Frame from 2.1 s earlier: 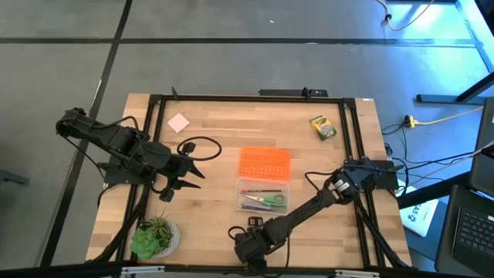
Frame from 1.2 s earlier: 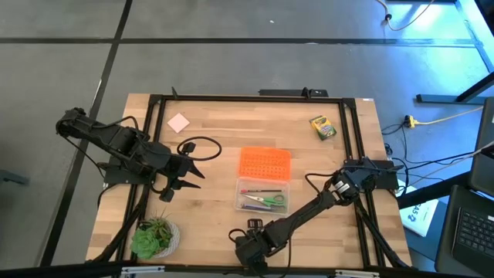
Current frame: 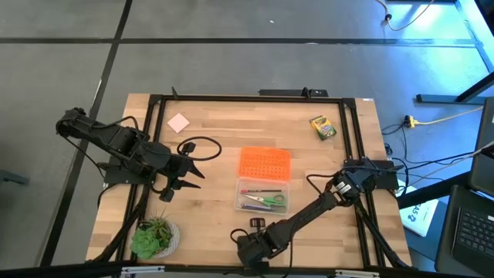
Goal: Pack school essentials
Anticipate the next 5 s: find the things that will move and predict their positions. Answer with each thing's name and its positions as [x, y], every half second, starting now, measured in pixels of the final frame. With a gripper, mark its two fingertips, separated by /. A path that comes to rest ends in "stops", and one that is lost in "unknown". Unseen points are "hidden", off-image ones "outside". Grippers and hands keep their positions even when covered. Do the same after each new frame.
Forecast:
robot's right gripper: [253, 251]/[253, 248] [253, 251]/[253, 248] [252, 251]/[253, 248] [252, 243]/[252, 240] [252, 217]/[253, 214] [252, 214]/[252, 213] [253, 222]/[252, 217] [250, 231]/[247, 221] [251, 240]/[248, 231] stops

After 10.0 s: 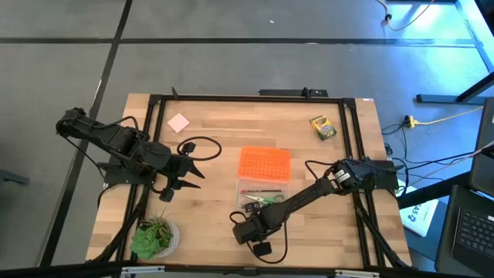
robot's left gripper: [204, 179]/[200, 187] [204, 179]/[200, 187] [204, 179]/[200, 187] [204, 179]/[200, 187] [204, 179]/[200, 187] [204, 179]/[200, 187] [204, 179]/[200, 187] [204, 179]/[200, 187] [204, 178]/[200, 187] [199, 155]/[199, 163] [198, 135]/[202, 141]
robot's right gripper: [253, 235]/[252, 230] [253, 235]/[252, 230] [250, 234]/[249, 230] [251, 228]/[250, 223] [245, 209]/[245, 204] [248, 201]/[248, 197] [247, 207]/[247, 203] [246, 208]/[246, 202] [245, 205]/[247, 196] [244, 182]/[247, 173] [266, 142]/[270, 132]

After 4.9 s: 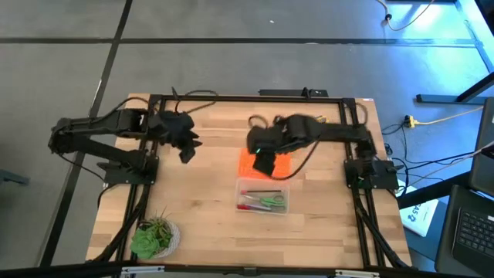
yellow and green crayon box: [323, 127] [323, 127] [323, 127] [323, 127] [323, 127] [321, 131] [310, 143] stops
robot's left gripper: [198, 138]/[201, 144] [211, 125]/[213, 131] [228, 115]/[231, 120] [230, 115]/[233, 120] [230, 115]/[233, 120] [230, 115]/[233, 120] [230, 115]/[233, 120] [231, 116]/[233, 121] [234, 122]/[235, 129] [234, 124]/[235, 130] [233, 118]/[234, 125]
robot's right gripper: [262, 152]/[266, 142] [300, 115]/[307, 108] [311, 113]/[318, 109] [315, 117]/[322, 114] [317, 127]/[324, 125] [315, 134]/[321, 132] [305, 146]/[310, 144] [307, 139]/[313, 135] stops

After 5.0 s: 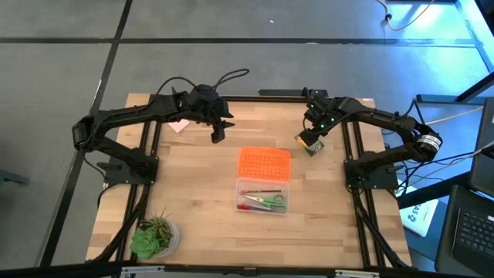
yellow and green crayon box: [310, 143] [310, 143] [310, 143] [310, 143] [310, 143] [310, 143] [309, 143] [309, 141] [307, 137] [303, 132] [286, 147]
robot's right gripper: [306, 140]/[312, 136] [306, 139]/[312, 135] [305, 143]/[318, 134] [307, 145]/[319, 135] [306, 149]/[317, 137] [304, 149]/[314, 137] [304, 149]/[314, 138] [306, 149]/[314, 139] [308, 146]/[315, 137] [300, 138]/[306, 128] [285, 156]/[291, 144]

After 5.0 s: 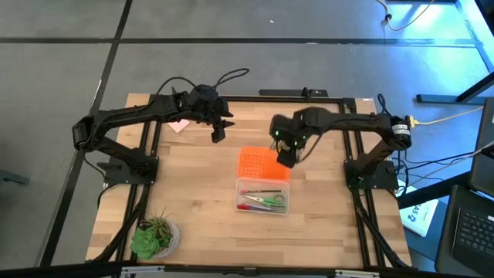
yellow and green crayon box: [286, 147] [265, 170] [265, 190] stops
robot's left gripper: [232, 117]/[234, 124] [237, 136]/[237, 143] [235, 144]/[234, 152] [234, 142]/[234, 150] [234, 142]/[234, 150] [234, 142]/[234, 150] [234, 142]/[234, 150] [234, 142]/[234, 150] [234, 142]/[234, 150] [215, 122]/[219, 128] [179, 129]/[185, 131]
robot's right gripper: [285, 156]/[291, 144] [266, 182]/[270, 169] [266, 197]/[267, 183] [269, 201]/[269, 187] [268, 201]/[268, 187] [267, 201]/[268, 187] [264, 200]/[265, 184] [265, 200]/[267, 181] [257, 183]/[258, 164] [256, 157]/[261, 137] [256, 144]/[262, 125]

